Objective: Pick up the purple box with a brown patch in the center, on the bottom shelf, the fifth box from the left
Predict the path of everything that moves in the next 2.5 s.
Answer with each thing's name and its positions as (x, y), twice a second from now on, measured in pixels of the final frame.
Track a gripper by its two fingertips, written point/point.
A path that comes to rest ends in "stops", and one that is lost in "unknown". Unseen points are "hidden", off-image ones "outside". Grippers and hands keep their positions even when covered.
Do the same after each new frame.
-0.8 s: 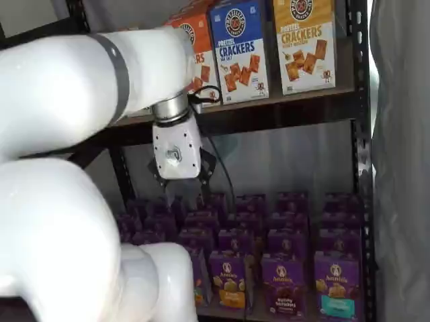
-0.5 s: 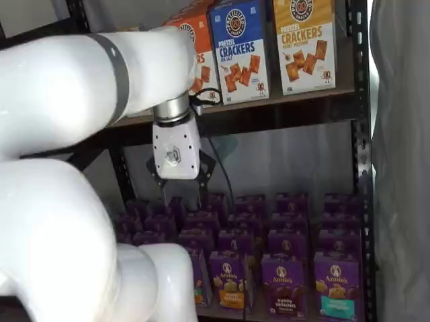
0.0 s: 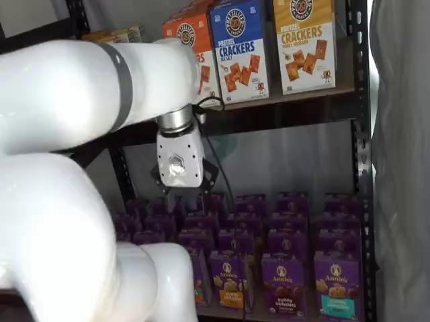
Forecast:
gripper: (174, 206)/(207, 207) (185, 220)/(217, 220) (198, 234)/(229, 234) (212, 251)/(241, 252) (223, 264)/(251, 264) (236, 269)/(263, 269)

